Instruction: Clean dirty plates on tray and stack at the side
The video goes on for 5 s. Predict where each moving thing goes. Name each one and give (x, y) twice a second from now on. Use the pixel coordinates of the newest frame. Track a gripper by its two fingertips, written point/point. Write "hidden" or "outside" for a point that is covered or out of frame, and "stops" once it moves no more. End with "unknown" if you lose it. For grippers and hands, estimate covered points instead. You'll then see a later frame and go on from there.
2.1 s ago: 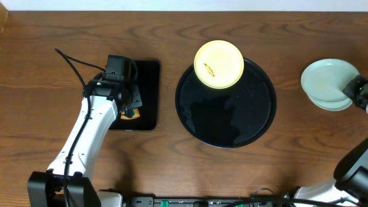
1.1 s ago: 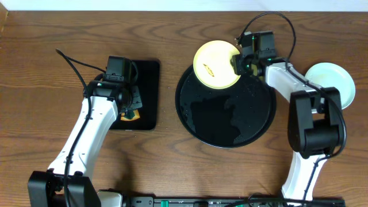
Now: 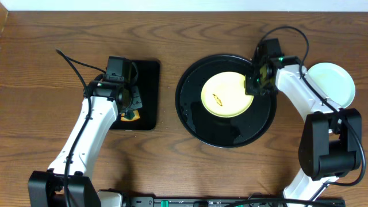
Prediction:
green and yellow sponge: (130, 110) (130, 110) (131, 107) (142, 104) (189, 100) (216, 97) (214, 97) (218, 100) (228, 105) (226, 83) (186, 57)
robot's left gripper: (127, 103)/(129, 103) (127, 103)/(129, 103) (127, 103)/(129, 102) (134, 94)/(135, 94) (201, 83)/(202, 84) (218, 87)/(219, 88) (218, 90)/(218, 91) (220, 98)/(221, 99) (227, 108)/(228, 109) (242, 74)/(242, 74) (182, 39)/(183, 39)
robot's right gripper: (252, 90)/(252, 90) (247, 90)/(253, 89) (248, 95)/(250, 94) (249, 95)/(249, 95) (249, 95)/(249, 95) (249, 94)/(249, 94) (249, 94)/(249, 94) (249, 94)/(249, 94) (249, 94)/(249, 94) (249, 94)/(249, 94) (244, 96)/(251, 95)

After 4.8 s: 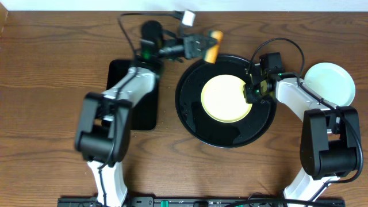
yellow plate: (227, 98) (227, 98) (227, 99) (227, 99) (227, 99) (227, 99) (224, 97) (225, 95) (225, 95) (225, 95) (227, 91)
green and yellow sponge: (213, 47) (144, 72) (138, 82) (132, 92) (131, 95) stops
robot's left gripper: (213, 38)/(214, 38) (146, 68)/(146, 68) (124, 86)/(141, 82) (123, 93)/(139, 90) (128, 101)/(135, 99) (125, 89)/(138, 86) (127, 89)/(136, 87) (127, 89)/(137, 87) (124, 86)/(141, 82) (131, 87)/(135, 86) (126, 75)/(127, 75)
robot's right gripper: (246, 96)/(251, 95) (243, 96)/(251, 95) (241, 95)/(251, 94) (242, 95)/(251, 93) (242, 94)/(251, 93) (239, 92)/(251, 90) (246, 96)/(253, 96) (245, 87)/(251, 87) (245, 86)/(246, 86) (245, 86)/(246, 86) (241, 86)/(248, 86)

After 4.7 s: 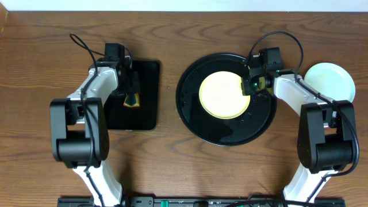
yellow plate: (225, 95) (228, 88) (231, 82) (223, 81) (221, 76) (229, 72) (293, 57) (337, 70) (332, 84) (330, 86) (330, 86)
robot's left gripper: (132, 89)/(133, 88) (129, 76)/(131, 76) (129, 79)/(131, 79) (129, 79)/(131, 79) (130, 80)/(131, 80) (130, 80)/(132, 80) (136, 85)/(138, 85) (129, 89)/(148, 87) stops
robot's right gripper: (245, 86)/(245, 86) (242, 86)/(247, 86) (253, 77)/(253, 77) (248, 69)/(248, 69) (235, 67)/(235, 67) (252, 64)/(252, 64) (321, 57)/(321, 57) outside (348, 83)/(359, 91) (279, 71)/(302, 74) (262, 74)/(285, 73)

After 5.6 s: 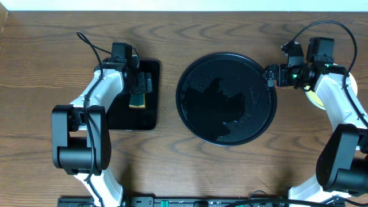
robot's left gripper: (128, 89)/(150, 87) (128, 89)/(150, 86) (128, 89)/(150, 87) (128, 89)/(150, 86) (128, 89)/(150, 86) (128, 89)/(150, 86) (128, 89)/(150, 86) (128, 89)/(150, 86) (139, 70)/(163, 71) (87, 72)/(126, 77) (86, 115)/(120, 116)
robot's right gripper: (262, 74)/(285, 73) (261, 62)/(290, 54) (265, 89)/(305, 68) (264, 116)/(303, 101) (258, 120)/(293, 109) (258, 123)/(290, 114) stops

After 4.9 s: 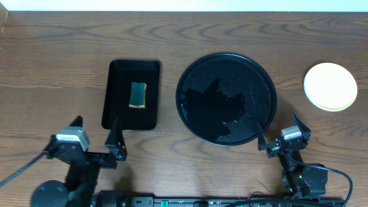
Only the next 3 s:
robot's left gripper: (83, 116)/(118, 118) (81, 108)/(118, 113) (104, 109)/(133, 112) (111, 117)/(137, 118) stops

